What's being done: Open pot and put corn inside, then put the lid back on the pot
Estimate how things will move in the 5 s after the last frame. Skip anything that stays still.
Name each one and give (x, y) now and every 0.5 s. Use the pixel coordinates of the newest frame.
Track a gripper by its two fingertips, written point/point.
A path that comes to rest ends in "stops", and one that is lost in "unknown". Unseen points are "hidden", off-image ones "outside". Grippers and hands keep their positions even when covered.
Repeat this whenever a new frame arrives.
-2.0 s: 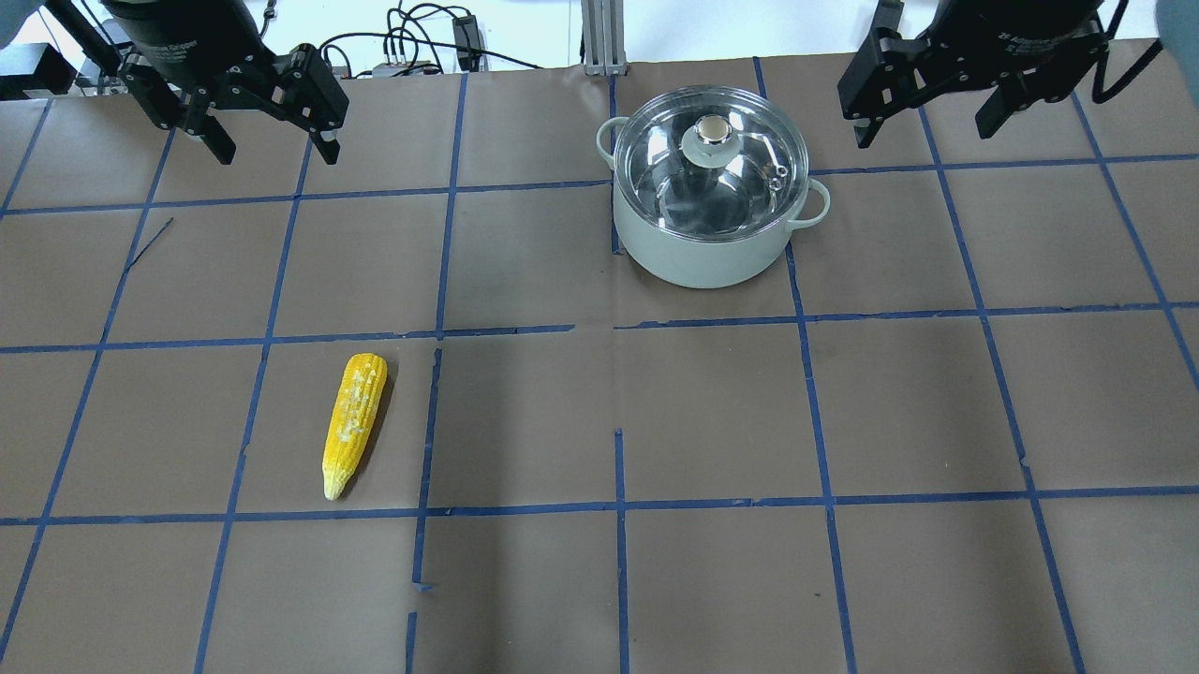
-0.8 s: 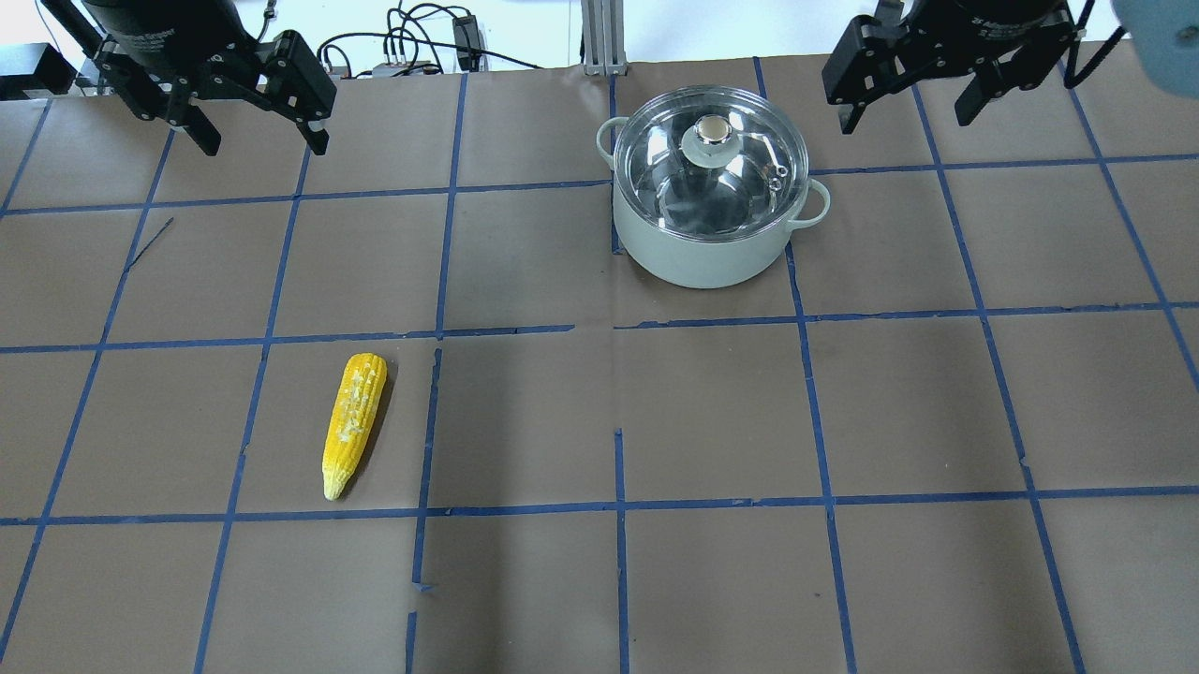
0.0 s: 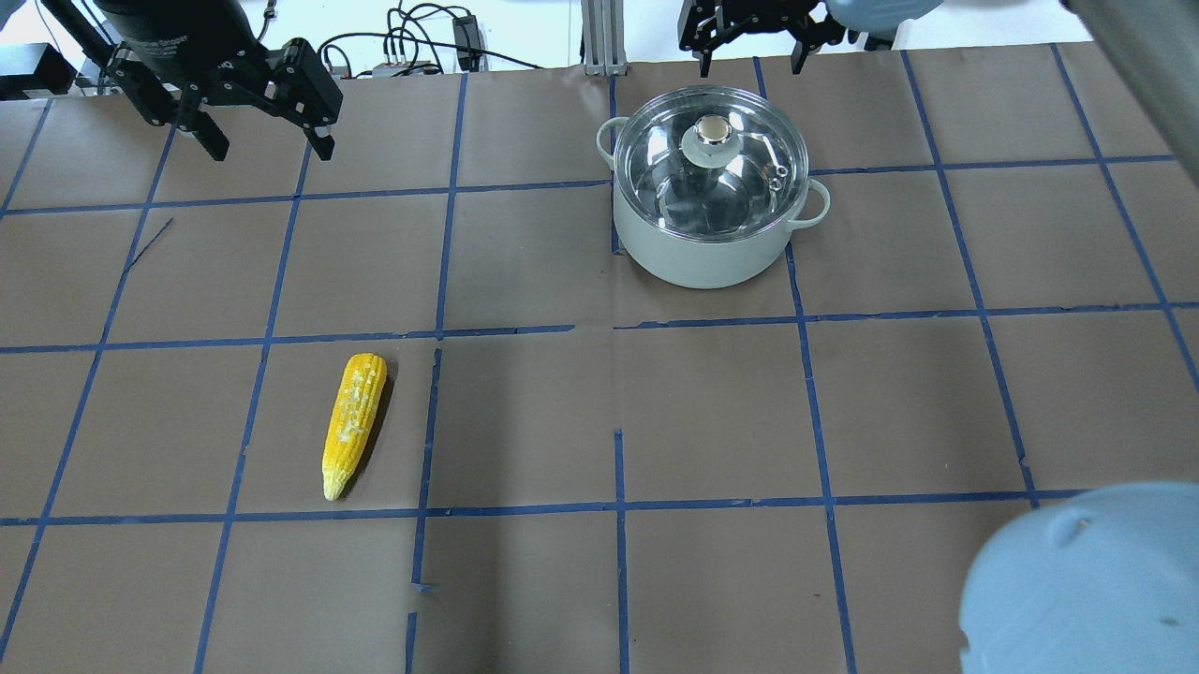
glass pot lid: (712, 163) (712, 163) (712, 163) (712, 163) (712, 163) (712, 163) (712, 163) (712, 163) (712, 161) (716, 154) (739, 144)
robot's left gripper: (227, 152)/(325, 153) (227, 152)/(325, 152) (226, 152)/(325, 153) (228, 153)/(326, 154) (228, 153)/(326, 154) (229, 153)/(327, 154) (229, 153)/(327, 153) (228, 153)/(326, 153) (227, 152)/(325, 152) (223, 155)/(321, 155) (209, 205)/(299, 208)
robot's right gripper: (709, 70)/(792, 69) (690, 83)/(765, 85) (688, 96)/(760, 101) (676, 104)/(746, 109) (675, 109)/(744, 113) (676, 123)/(746, 126) (677, 134)/(747, 138) (682, 135)/(740, 138) (690, 135)/(728, 137) (692, 126)/(731, 128) (715, 116)/(759, 117)

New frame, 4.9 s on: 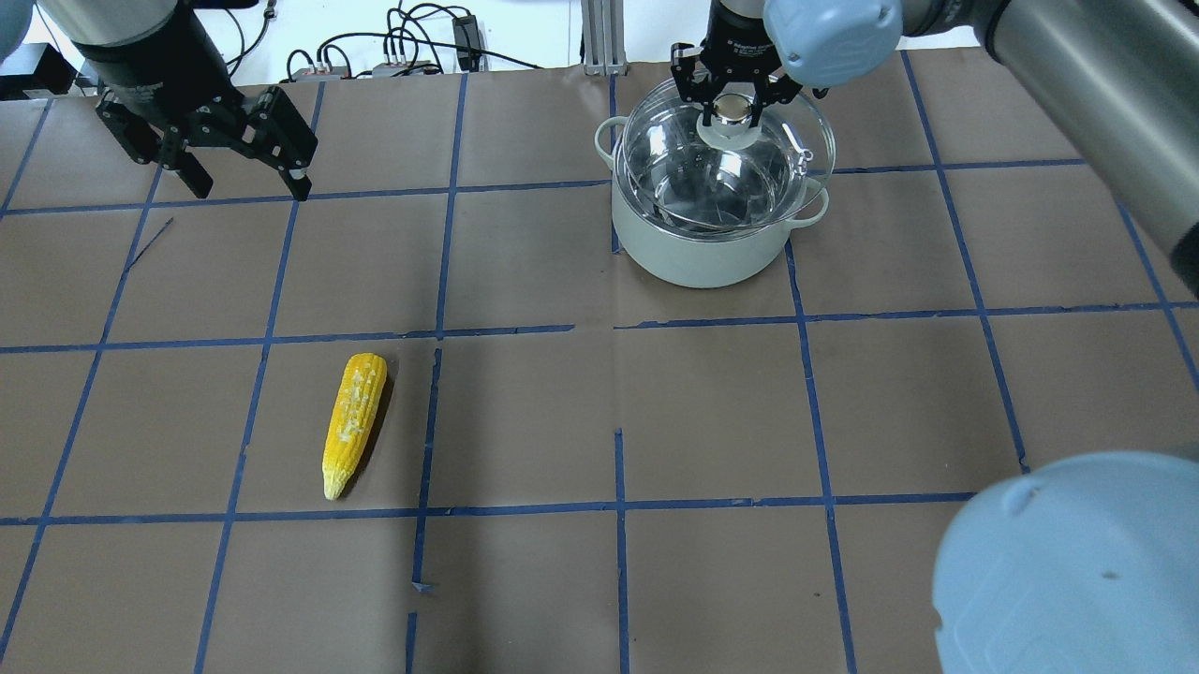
glass pot lid: (731, 146) (793, 135) (869, 163) (861, 236) (856, 267) (858, 262) (858, 262) (861, 264) stops
yellow corn cob: (352, 423) (352, 423) (352, 423) (352, 423) (350, 424) (349, 404) (418, 310) (512, 220) (597, 167) (636, 160) (661, 151)
robot's left gripper: (210, 193)/(302, 196) (244, 279)/(323, 282) (295, 341)/(363, 350) (327, 372)/(389, 383) (340, 389)/(387, 397) (352, 369)/(373, 371) (400, 281)/(422, 280) (507, 183)/(530, 181) (597, 133)/(619, 133) (633, 131)/(655, 130) (651, 121)/(672, 120)
robot's right gripper: (710, 119)/(752, 120) (763, 87)/(817, 87) (829, 105)/(899, 104) (824, 189)/(889, 188) (824, 226)/(886, 225) (828, 221)/(888, 221) (828, 219)/(889, 219) (831, 221)/(890, 220) (836, 231)/(894, 230) stops

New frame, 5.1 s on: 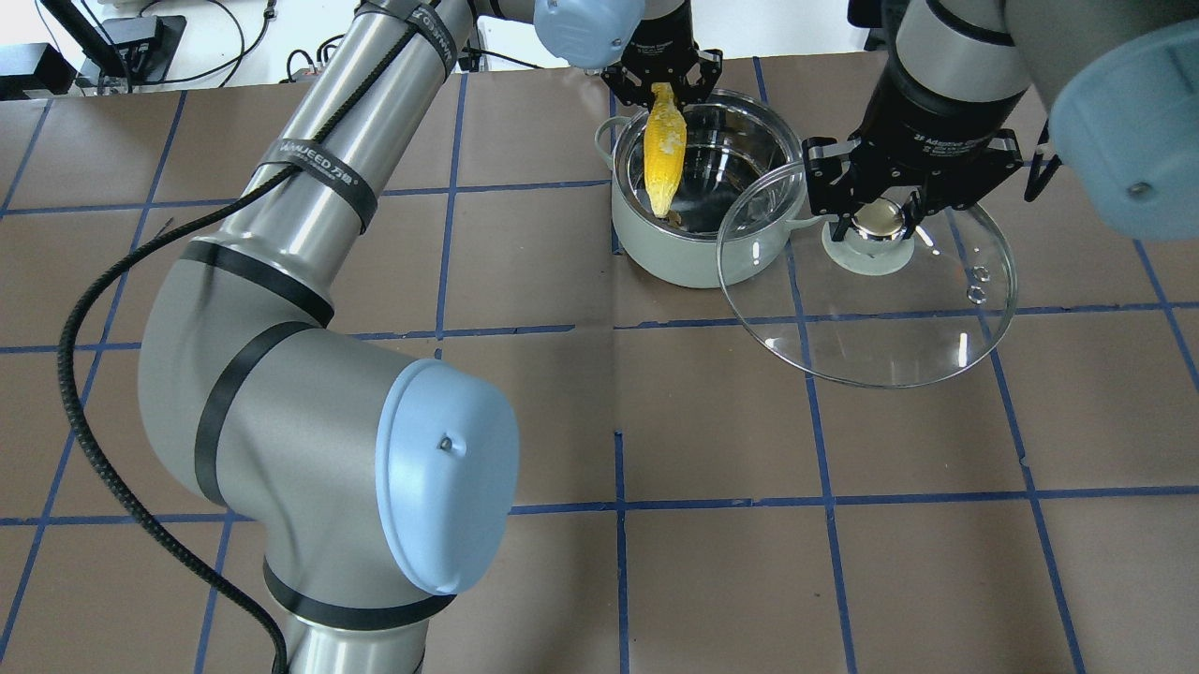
glass pot lid: (867, 268) (867, 268) (865, 267) (852, 255) (819, 227) (773, 185) (739, 163) (724, 154) (721, 145) (718, 148) (711, 154)
yellow corn cob: (663, 150) (682, 159) (727, 178) stops
robot's left gripper: (654, 119)/(675, 119) (662, 126)/(684, 126) (634, 115)/(700, 115) (596, 114)/(668, 114) (502, 103)/(580, 100) (375, 140)/(462, 137) (294, 167)/(387, 166) (275, 168)/(371, 168) stops
robot's right gripper: (836, 232)/(894, 231) (835, 232)/(894, 231) (833, 232)/(892, 231) (826, 220)/(884, 219) (799, 195)/(852, 194) (749, 152)/(797, 150) (715, 136)/(757, 133) (705, 132)/(744, 129) (703, 123)/(742, 120) (700, 124)/(739, 121) (691, 132)/(729, 128)

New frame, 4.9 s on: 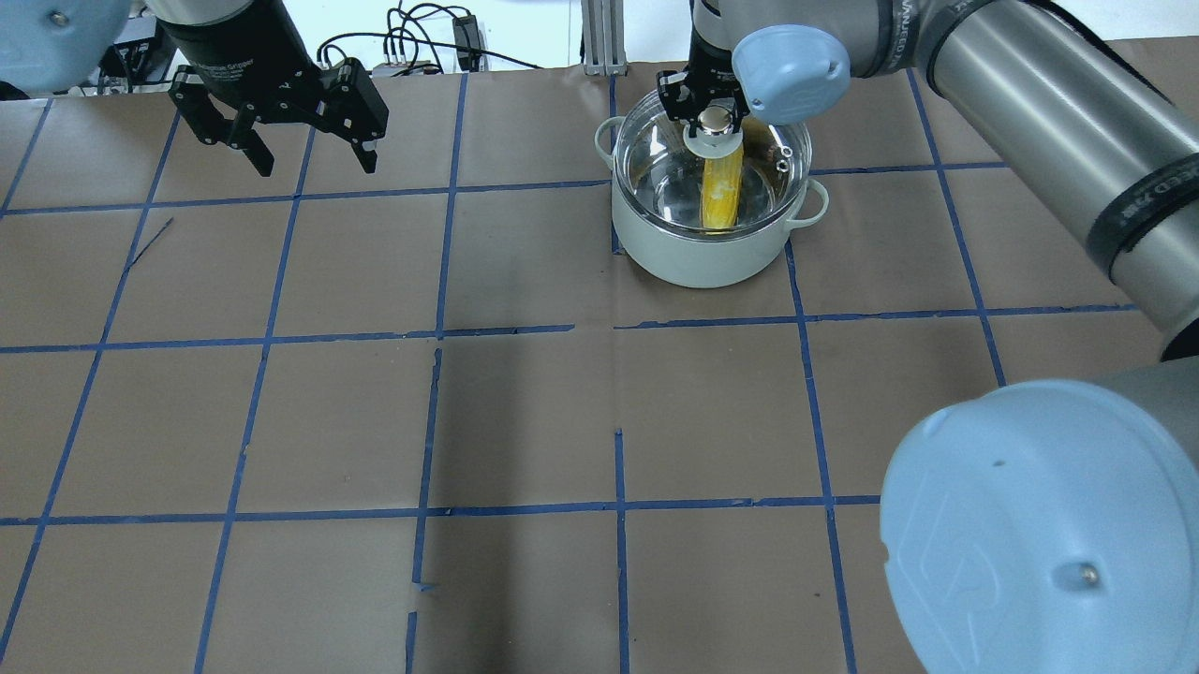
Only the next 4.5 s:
robot's right gripper: (693, 130)/(731, 127) (686, 135)/(724, 131) (690, 136)/(728, 133) (692, 139)/(730, 135) (687, 139)/(726, 135) (680, 120)/(750, 113) (692, 70)/(770, 63) (746, 70)/(837, 63) (823, 163)/(927, 159) (833, 202)/(941, 200)

